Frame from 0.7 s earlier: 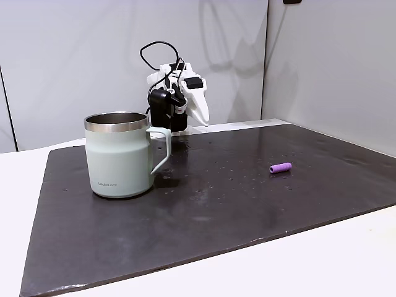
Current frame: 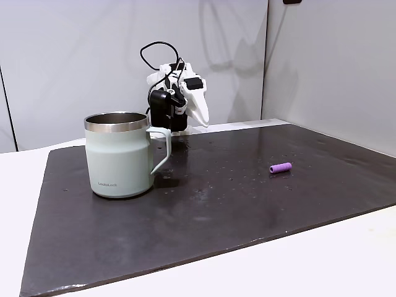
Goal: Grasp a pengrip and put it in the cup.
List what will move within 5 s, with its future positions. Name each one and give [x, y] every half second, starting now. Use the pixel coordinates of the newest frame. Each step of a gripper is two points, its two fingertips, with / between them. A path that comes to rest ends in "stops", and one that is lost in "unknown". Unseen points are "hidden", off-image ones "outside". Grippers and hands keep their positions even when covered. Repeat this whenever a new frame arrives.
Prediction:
purple pen grip: [280, 168] [280, 168] [280, 168] [280, 168] [280, 168] [280, 168] [278, 166] [276, 126] [248, 66] [171, 60] [126, 66]
white robot gripper: [207, 121]/[206, 126] [228, 91]/[224, 98] [252, 71]/[243, 80] [280, 95]/[265, 103] [288, 137]/[272, 138] [291, 166]/[275, 161] [280, 170]/[271, 165] [274, 128]/[270, 127] [245, 67]/[242, 67] [166, 61]/[167, 61] [119, 65]/[123, 67]

